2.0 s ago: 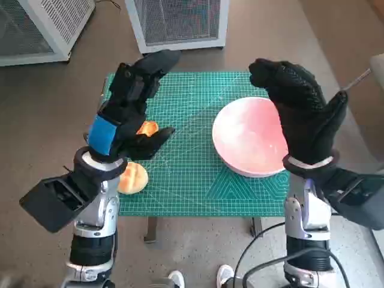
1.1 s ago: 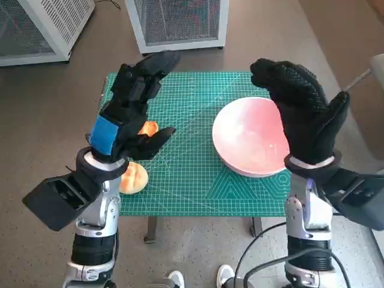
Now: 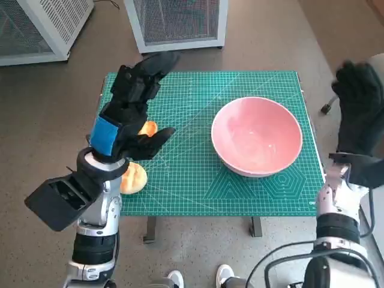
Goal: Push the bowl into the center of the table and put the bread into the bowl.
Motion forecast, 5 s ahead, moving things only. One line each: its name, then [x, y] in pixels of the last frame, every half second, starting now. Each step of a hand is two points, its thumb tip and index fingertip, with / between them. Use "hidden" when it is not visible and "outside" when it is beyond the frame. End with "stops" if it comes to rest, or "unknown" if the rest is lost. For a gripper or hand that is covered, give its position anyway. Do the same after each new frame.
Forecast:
pink bowl: [257, 137] [257, 137] [250, 138] [241, 139] [225, 142] [211, 145] stops
hand on the left: [174, 130]/[178, 55] [175, 131]/[178, 57] [171, 131]/[175, 58] [166, 132]/[170, 60] [160, 135]/[161, 63] [153, 137]/[151, 67] [143, 138]/[137, 71] [126, 131]/[123, 69] [131, 136]/[134, 79] [134, 136]/[149, 91] [136, 143]/[151, 107]
hand on the right: [383, 82]/[347, 63] [376, 111]/[331, 99] [346, 113]/[310, 106] [318, 113]/[290, 110] [298, 103]/[271, 101] [285, 91]/[258, 88] [299, 72]/[266, 63] [328, 75]/[265, 50] [329, 113]/[252, 76] [329, 119]/[246, 83] [332, 118]/[248, 82]

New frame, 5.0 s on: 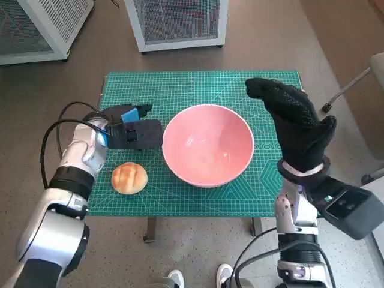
oblong bread loaf: [136, 131] [136, 131] [135, 133] [134, 134] [143, 129] [168, 120] [193, 110] [202, 133] [203, 151] [204, 155] [210, 152]
hand on the left: [136, 143]/[151, 107] [136, 144]/[147, 114] [135, 145]/[144, 119] [134, 145]/[142, 121] [141, 139]/[151, 116] [161, 130]/[177, 105] [181, 120]/[203, 94] [191, 142]/[216, 118] [191, 156]/[219, 127] [167, 167]/[194, 127] [131, 179]/[154, 127]
hand on the right: [332, 118]/[248, 82] [334, 119]/[248, 83] [335, 119]/[247, 84] [334, 119]/[246, 85] [334, 120]/[244, 86] [332, 120]/[243, 87] [331, 121]/[242, 88] [331, 124]/[243, 91] [330, 126]/[243, 92] [327, 126]/[241, 92] [323, 126]/[239, 92]

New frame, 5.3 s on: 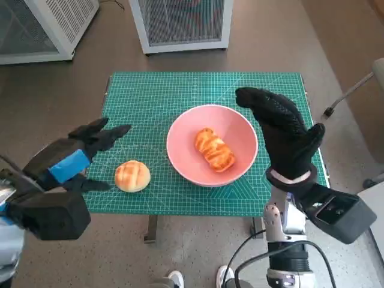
round bread bun: [130, 178] [130, 178] [130, 178] [131, 177] [132, 175] [133, 173] [133, 169] [131, 163] [129, 156] [152, 127] [180, 101]
hand on the left: [110, 187]/[130, 127] [111, 203]/[134, 141] [118, 203]/[142, 148] [121, 198]/[145, 151] [124, 194]/[145, 153] [128, 190]/[144, 155] [128, 185]/[144, 153] [125, 177]/[142, 147] [122, 170]/[141, 140] [141, 142]/[166, 109] [166, 117]/[196, 82]

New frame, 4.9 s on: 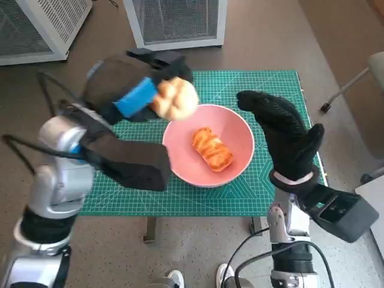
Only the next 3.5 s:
round bread bun: [175, 99] [203, 110] [203, 123] [202, 136] [201, 148] [198, 159] stops
hand on the left: [161, 116]/[190, 80] [189, 123]/[220, 92] [191, 130]/[225, 93] [192, 136]/[230, 94] [192, 139]/[224, 81] [191, 140]/[210, 60] [194, 134]/[202, 49] [197, 128]/[196, 41]
hand on the right: [320, 126]/[239, 95] [320, 130]/[241, 97] [325, 129]/[246, 96] [329, 128]/[250, 94] [340, 124]/[258, 88] [354, 119]/[269, 79] [369, 105]/[279, 61] [383, 89]/[288, 41]

